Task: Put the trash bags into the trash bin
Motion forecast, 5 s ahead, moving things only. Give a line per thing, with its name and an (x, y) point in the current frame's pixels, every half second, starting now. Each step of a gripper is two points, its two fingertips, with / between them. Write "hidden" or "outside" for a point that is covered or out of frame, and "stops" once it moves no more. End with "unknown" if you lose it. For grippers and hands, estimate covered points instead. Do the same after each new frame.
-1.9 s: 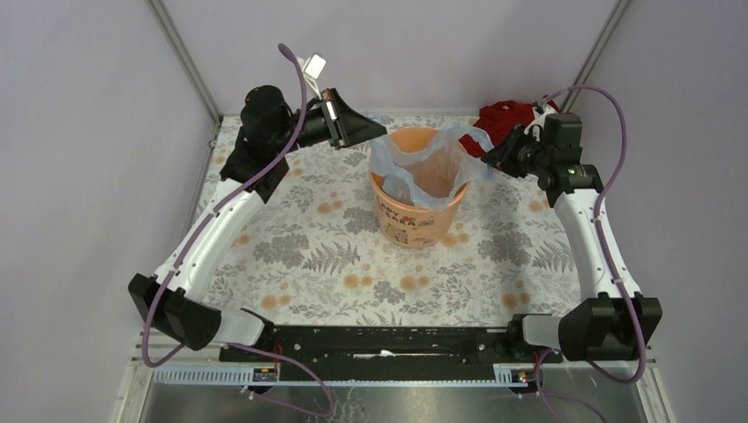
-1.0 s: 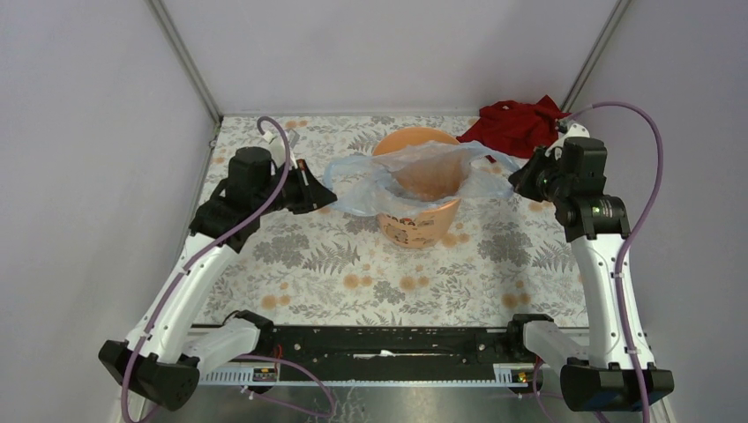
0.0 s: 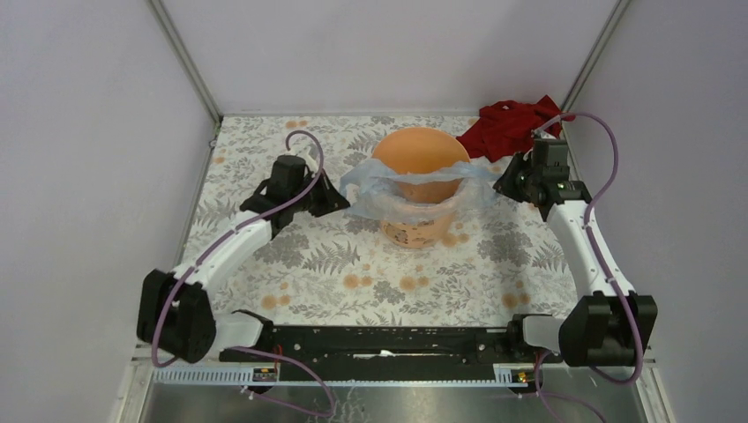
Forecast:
translucent blue trash bag: (417, 190) (415, 190) (414, 190) (415, 190) (414, 188) (414, 185) (413, 170) (413, 159) (409, 163) (393, 167) (389, 167)
orange trash bin: (417, 187) (417, 187) (417, 187) (417, 187) (417, 187) (417, 187) (417, 187) (417, 187) (414, 188) (399, 187) (395, 187)
robot's left gripper: (348, 203)/(348, 203) (334, 204)/(350, 200) (322, 181)/(351, 180) (329, 181)/(356, 180) (332, 176)/(352, 176) (342, 167)/(346, 166) (342, 151)/(342, 151) (345, 138)/(345, 138) (347, 180)/(347, 180) (329, 195)/(332, 193) (295, 202)/(321, 191)
robot's right gripper: (495, 186)/(499, 188) (503, 183)/(526, 190) (467, 173)/(492, 169) (468, 159)/(495, 150) (464, 160)/(484, 147) (462, 149)/(473, 144) (476, 140)/(476, 140) (476, 134)/(476, 134) (470, 168)/(470, 168) (436, 160)/(440, 161) (459, 159)/(490, 162)

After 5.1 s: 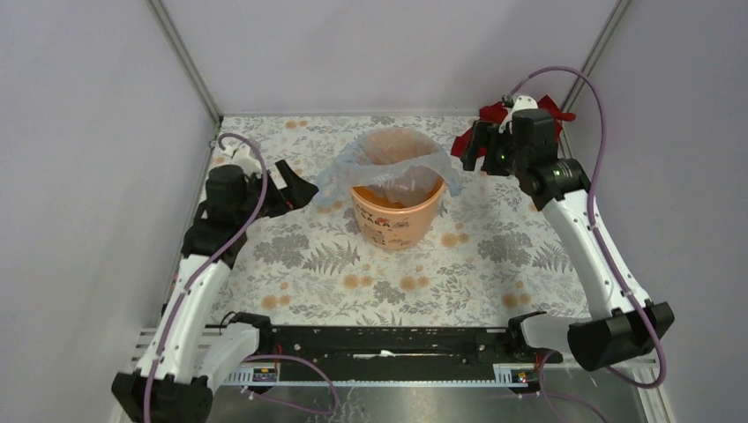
translucent blue trash bag: (390, 167) (391, 167) (392, 167) (392, 168) (394, 176) (395, 180) (395, 181) (396, 181) stops
robot's left gripper: (291, 196)/(317, 187) (325, 207)/(349, 208) (323, 193)/(344, 196) (337, 196)/(339, 196) (344, 224)/(344, 224) (343, 239)/(343, 239) (343, 247)/(346, 246) (301, 210)/(325, 202) (340, 215)/(355, 210) (366, 248)/(381, 243) (336, 223)/(354, 217)
robot's right gripper: (462, 157)/(494, 159) (443, 180)/(459, 177) (442, 184)/(456, 181) (448, 185)/(449, 185) (453, 208)/(453, 208) (457, 223)/(457, 223) (446, 228)/(456, 229) (456, 195)/(480, 197) (441, 213)/(455, 217) (476, 171)/(510, 176) (395, 147)/(408, 144)

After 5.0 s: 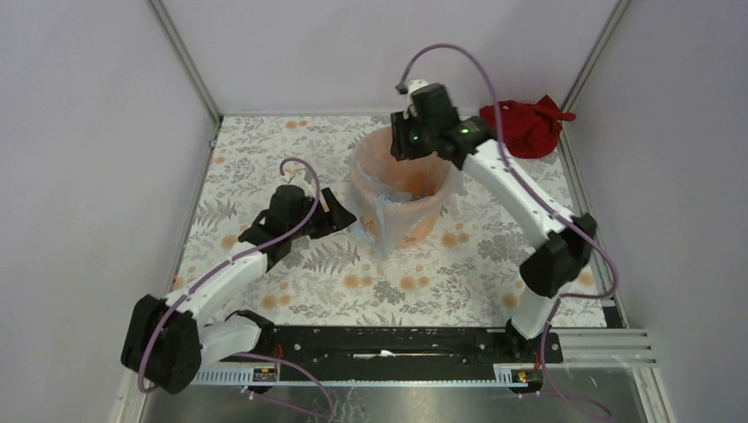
robot's left gripper: (337, 224)/(355, 218) (354, 235)/(369, 229) (354, 238)/(365, 234) (352, 249)/(360, 246) stops
robot's right gripper: (393, 151)/(405, 148) (360, 188)/(372, 186) (386, 176)/(409, 170) (395, 159)/(413, 154) (373, 188)/(397, 182) (372, 189)/(401, 181) (382, 190)/(410, 181) (387, 184)/(416, 172) (381, 208)/(408, 197) (385, 193)/(413, 181) (393, 184)/(421, 174)

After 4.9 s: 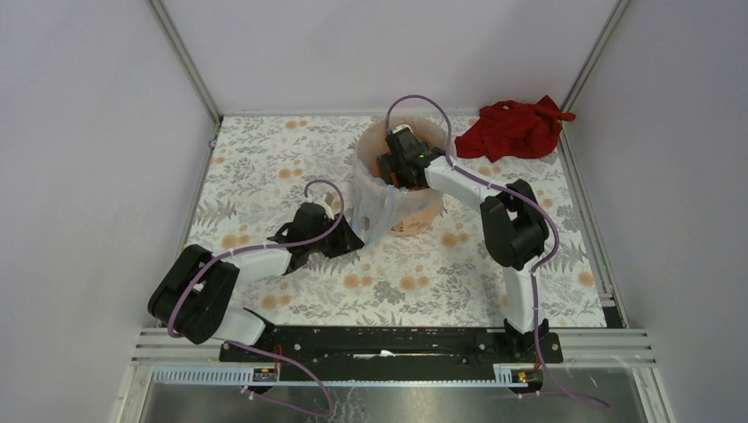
translucent blue trash bag: (400, 174) (400, 175) (402, 175) (402, 175) (398, 176) (391, 169) (389, 167) (373, 148) (359, 130) (353, 123) (353, 123)
orange trash bin: (403, 175) (403, 176) (404, 176) (404, 176) (399, 177) (392, 172) (390, 171) (375, 153) (360, 136) (354, 130) (354, 130)
robot's left gripper: (354, 248)/(364, 244) (346, 241)/(363, 236) (338, 241)/(361, 236) (347, 238)/(367, 233) (357, 230)/(376, 224) (339, 218)/(362, 209) (308, 217)/(335, 210) (295, 203)/(323, 197) (285, 197)/(314, 192) (256, 176)/(289, 173) (247, 163)/(281, 158)
robot's right gripper: (395, 185)/(423, 176) (391, 174)/(422, 166) (404, 148)/(439, 141) (477, 125)/(504, 137) (444, 171)/(460, 183) (441, 180)/(463, 192) (449, 206)/(475, 214) (397, 210)/(418, 217) (360, 180)/(380, 185) (427, 198)/(459, 198) (485, 192)/(524, 188)

